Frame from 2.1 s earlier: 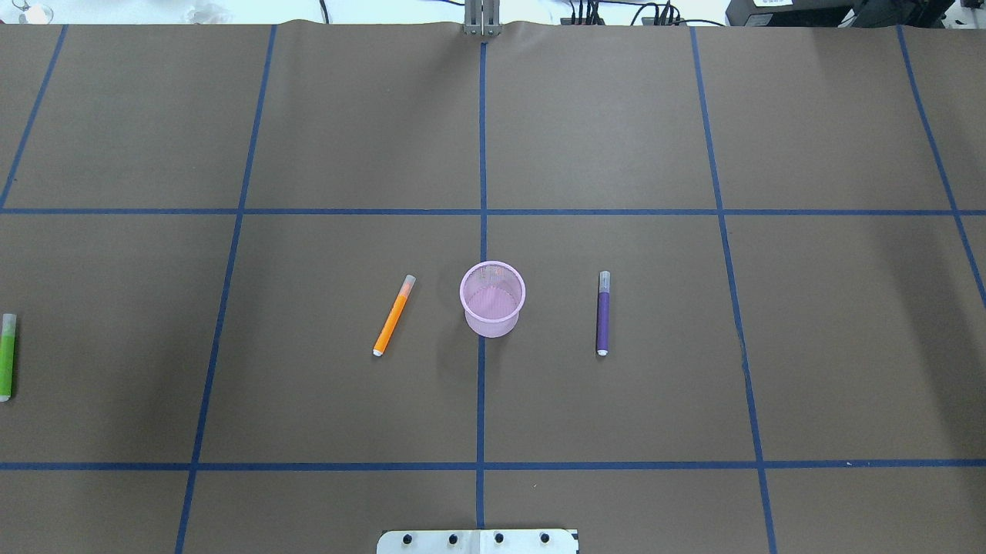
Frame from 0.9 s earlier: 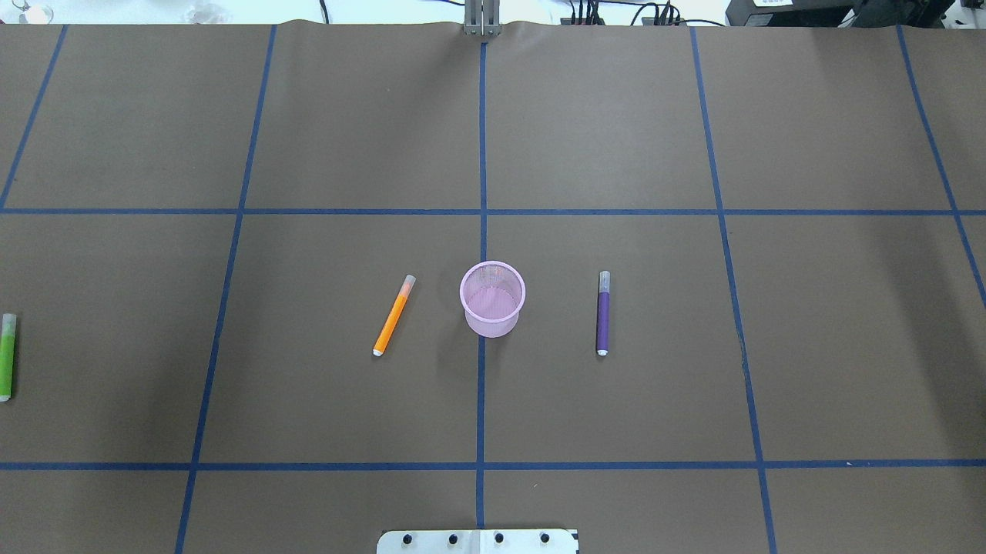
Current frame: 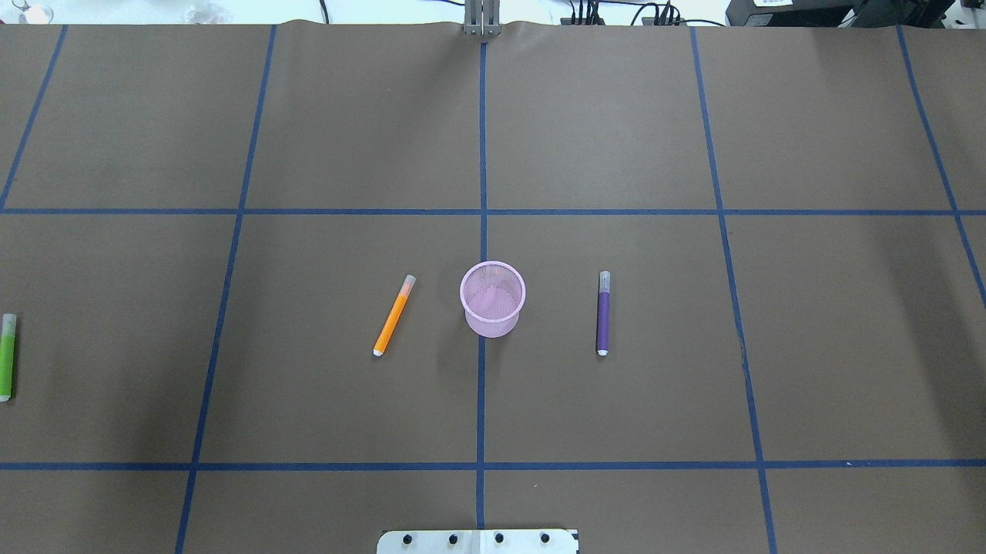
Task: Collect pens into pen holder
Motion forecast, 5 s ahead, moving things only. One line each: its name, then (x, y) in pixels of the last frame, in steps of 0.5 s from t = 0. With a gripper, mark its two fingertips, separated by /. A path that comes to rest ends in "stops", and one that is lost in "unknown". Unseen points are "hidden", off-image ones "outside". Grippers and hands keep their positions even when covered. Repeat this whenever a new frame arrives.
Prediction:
green pen: (6, 357) (6, 357) (6, 357) (6, 357) (6, 357) (6, 357) (6, 357) (6, 357) (9, 355) (12, 352) (25, 319)
robot's left gripper: outside outside outside/(5, 301) outside/(23, 319) outside/(27, 322) outside/(34, 325) outside/(32, 329) outside/(30, 333) outside/(27, 335) (9, 337)/(20, 336) (26, 320)/(37, 319)

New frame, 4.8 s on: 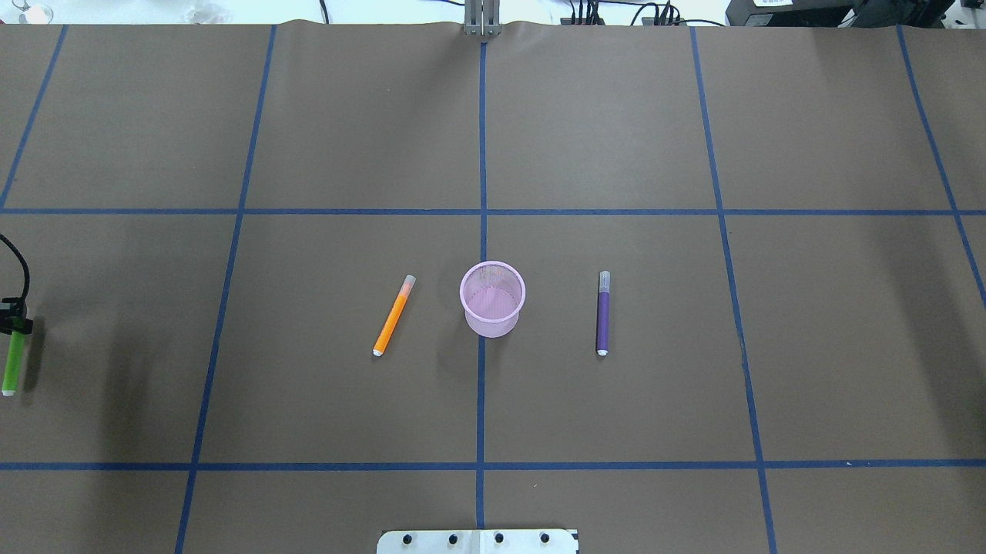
green pen: (14, 351) (44, 261) (75, 171) (106, 76) (149, 45) (170, 47) stops
robot's left gripper: (19, 331)/(30, 330) (33, 266)/(44, 265) (70, 147)/(80, 146) (99, 44)/(110, 43) (144, 11)/(155, 11) (167, 16)/(178, 16) stops

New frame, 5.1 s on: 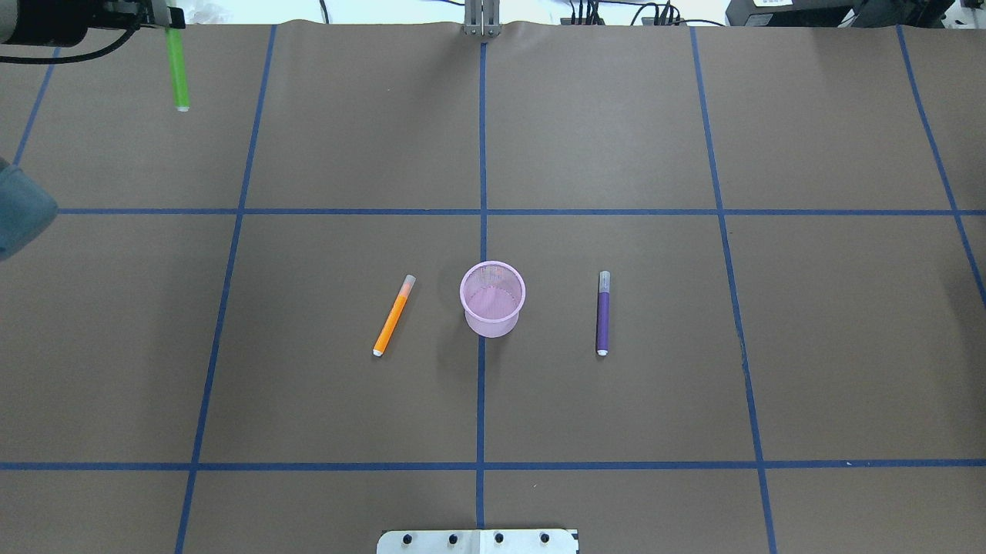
green pen: (176, 51) (176, 51) (184, 50) (212, 49) (302, 95) (419, 173) (456, 209) (484, 239) (489, 261) (491, 283) (491, 287)
robot's left gripper: (171, 18)/(182, 19) (171, 18)/(182, 19) (172, 18)/(183, 18) (201, 15)/(212, 15) (292, 62)/(304, 62) (409, 145)/(421, 145) (470, 185)/(482, 186) (482, 212)/(494, 214) (490, 233)/(501, 235) (484, 232)/(513, 237) (470, 218)/(534, 227)

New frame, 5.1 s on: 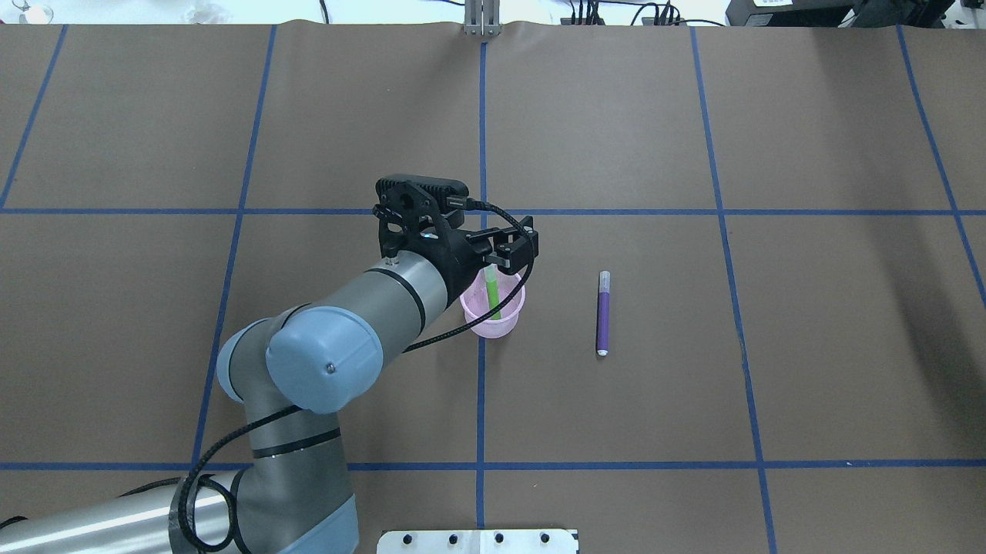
yellow pen: hidden hidden (938, 71) (803, 61) (678, 120) (554, 189) (495, 244) (497, 267) (498, 283) (495, 286) (491, 289)
robot's left gripper: (466, 212)/(529, 222) (416, 188)/(476, 195) (368, 197)/(426, 201) (339, 221)/(395, 228) (319, 228)/(372, 239) (311, 228)/(364, 240) (308, 227)/(360, 239) (306, 225)/(358, 238) (307, 228)/(359, 241) (320, 231)/(372, 243) (357, 247)/(411, 262)
robot's right gripper: outside outside (935, 39)/(943, 37) (806, 26)/(813, 24) (612, 75)/(621, 73) (516, 162)/(525, 159) (491, 223)/(500, 219) (492, 240)/(501, 236) (478, 245)/(503, 234) (475, 239)/(533, 219) (550, 210)/(608, 202)

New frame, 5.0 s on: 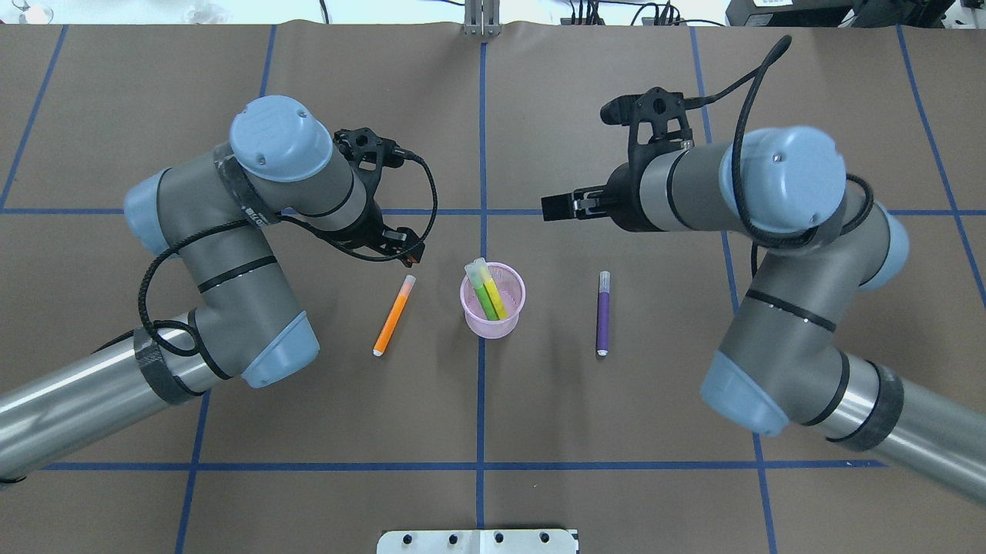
orange pen: (394, 315) (394, 315) (394, 315) (394, 315) (394, 315) (394, 315) (394, 315) (396, 314) (393, 295) (379, 243) (376, 211)
robot's left gripper: (355, 247)/(408, 261) (363, 258)/(415, 275) (369, 271)/(420, 288) (380, 288)/(423, 303) (383, 292)/(419, 305) (390, 293)/(416, 302) (393, 295)/(414, 303) (397, 298)/(414, 304) (403, 285)/(412, 288) (385, 226)/(396, 229) (380, 189)/(391, 192)
robot's right gripper: (543, 211)/(602, 202) (603, 223)/(664, 225) (615, 246)/(678, 252) (615, 257)/(677, 262) (614, 260)/(676, 265) (614, 261)/(676, 266) (614, 261)/(676, 266) (613, 262)/(675, 267) (612, 262)/(674, 267) (594, 270)/(654, 272) (582, 281)/(638, 280)

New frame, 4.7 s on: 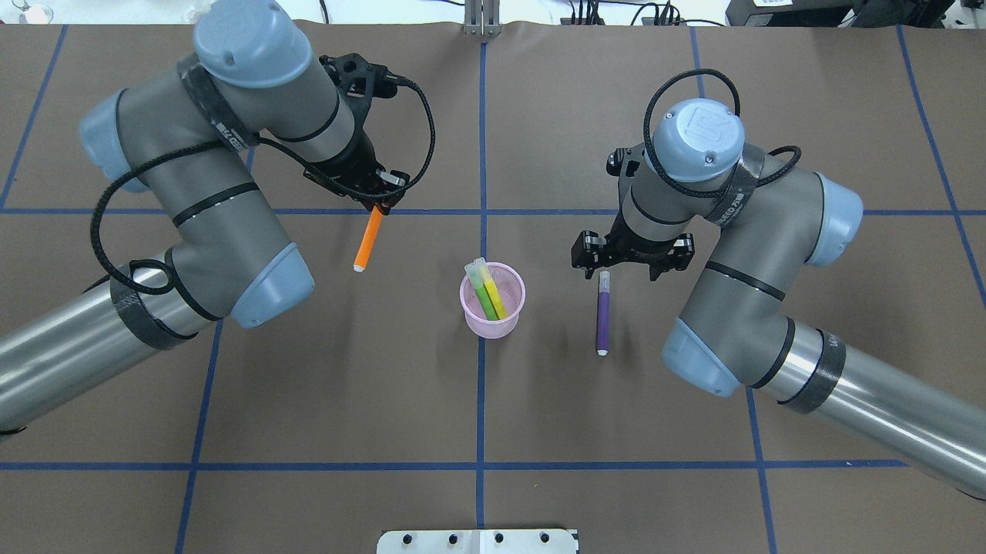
orange pen: (373, 226) (378, 206) (379, 203) (379, 201) (379, 200) (378, 200) (377, 200) (383, 198) (413, 190) (443, 182) (465, 218)
purple pen: (604, 314) (604, 314) (604, 314) (604, 314) (604, 314) (604, 314) (605, 314) (610, 307) (617, 280) (625, 253) (634, 217)
robot's left gripper: (379, 208)/(390, 210) (382, 185)/(393, 188) (384, 182)/(396, 185) (384, 180)/(396, 182) (384, 179)/(396, 181) (384, 179)/(395, 182) (383, 180)/(394, 182) (384, 179)/(395, 181) (406, 156)/(418, 157) (442, 152)/(454, 153) (467, 212)/(478, 214)
robot's right gripper: (590, 275)/(649, 276) (579, 282)/(634, 281) (584, 283)/(627, 283) (595, 285)/(619, 285) (594, 287)/(619, 286) (593, 290)/(618, 289) (593, 291)/(616, 291) (600, 287)/(610, 287) (610, 253)/(620, 254) (618, 229)/(628, 230) (625, 189)/(635, 190)

